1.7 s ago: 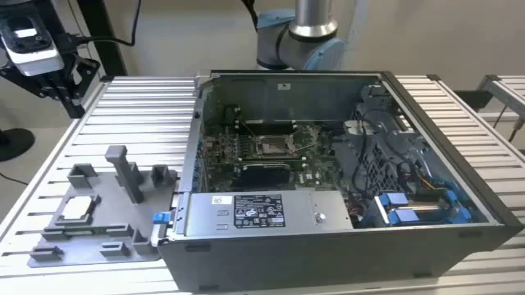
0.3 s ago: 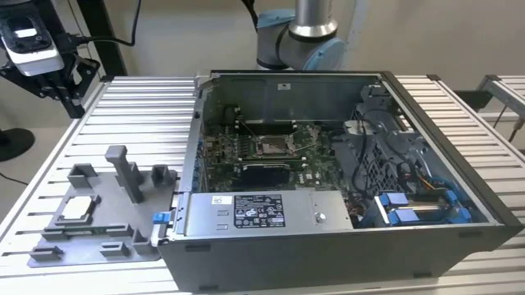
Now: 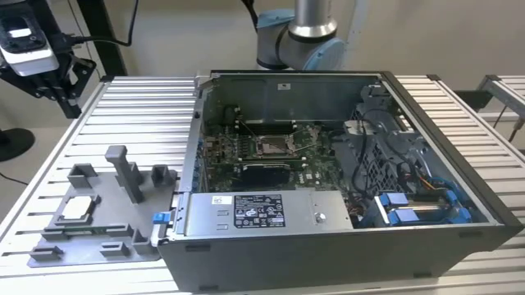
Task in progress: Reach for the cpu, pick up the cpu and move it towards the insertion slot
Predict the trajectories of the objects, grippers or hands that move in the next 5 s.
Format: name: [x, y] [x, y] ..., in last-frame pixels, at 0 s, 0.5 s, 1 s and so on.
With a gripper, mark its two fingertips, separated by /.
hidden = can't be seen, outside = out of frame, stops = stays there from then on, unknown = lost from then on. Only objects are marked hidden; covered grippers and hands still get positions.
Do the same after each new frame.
black two-finger gripper: [71, 116]/[77, 116] [60, 118]/[67, 117] [52, 121]/[59, 120] [47, 124]/[54, 123] [43, 130]/[49, 128] [41, 132]/[48, 131] [38, 132]/[49, 132] [24, 130]/[58, 130] stops

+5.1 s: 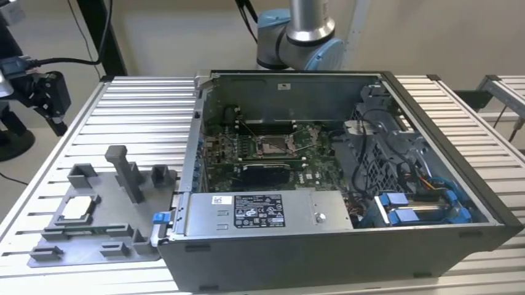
black two-finger gripper: [22, 134]/[61, 134] [23, 136]/[62, 136] [23, 138]/[62, 137] [24, 140]/[63, 139] [25, 143]/[64, 142] [27, 149]/[66, 148] [29, 154]/[67, 153] [31, 160]/[69, 159] [33, 164]/[71, 163] [36, 169]/[73, 168] [38, 173]/[74, 172]

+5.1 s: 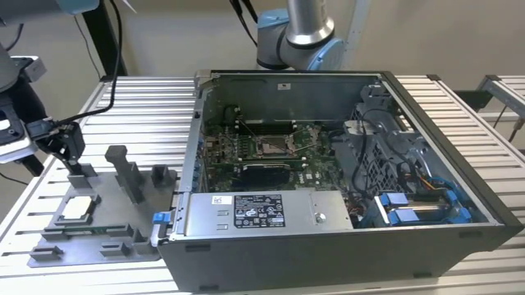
black two-finger gripper: [39, 174]/[75, 173] [40, 178]/[76, 177] [41, 181]/[76, 180] [43, 186]/[78, 184] [44, 190]/[80, 188] [46, 193]/[81, 192] [48, 196]/[83, 195] [50, 199]/[84, 198] [52, 202]/[86, 201] [54, 205]/[87, 204] [55, 206]/[89, 205]

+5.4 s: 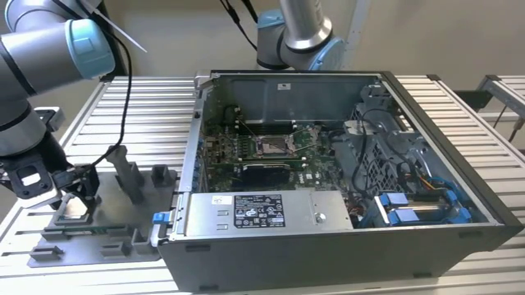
square silver CPU: [77, 208] [77, 208] [77, 208] [77, 208] [77, 208] [77, 208] [77, 208] [77, 208] [70, 201] [64, 194] [59, 188]
black two-finger gripper: [57, 207]/[89, 206] [58, 208]/[90, 207] [59, 209]/[91, 208] [59, 210]/[91, 208] [60, 210]/[91, 208] [62, 210]/[90, 209] [63, 210]/[90, 209] [64, 210]/[89, 209] [57, 203]/[83, 201] [51, 197]/[78, 195] [46, 190]/[74, 189]

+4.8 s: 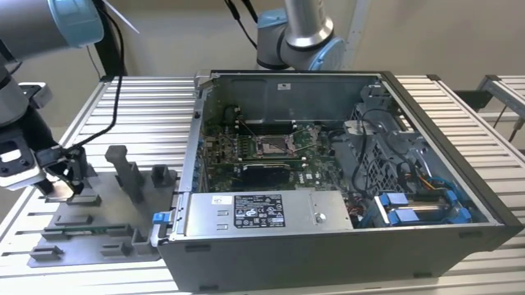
square silver CPU: [61, 190] [55, 184] [50, 177] [47, 174] [46, 173] [46, 173] [45, 172] [45, 171] stops
black two-finger gripper: [48, 193]/[75, 191] [42, 185]/[71, 184] [37, 179]/[66, 178] [34, 175]/[63, 175] [33, 175]/[63, 174] [32, 174]/[62, 173] [32, 174]/[62, 173] [31, 172]/[62, 172] stops

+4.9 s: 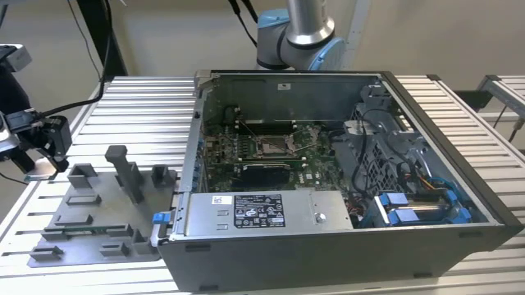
square silver CPU: [43, 169] [41, 167] [40, 165] [38, 163] [36, 161] [35, 160] [33, 158] [30, 154] [29, 152] stops
black two-finger gripper: [30, 170]/[60, 170] [28, 168]/[59, 168] [26, 167]/[57, 166] [24, 165]/[56, 164] [23, 163]/[54, 162] [21, 161]/[53, 160] [19, 158]/[52, 158] [16, 155]/[49, 154] [14, 153]/[48, 153] stops

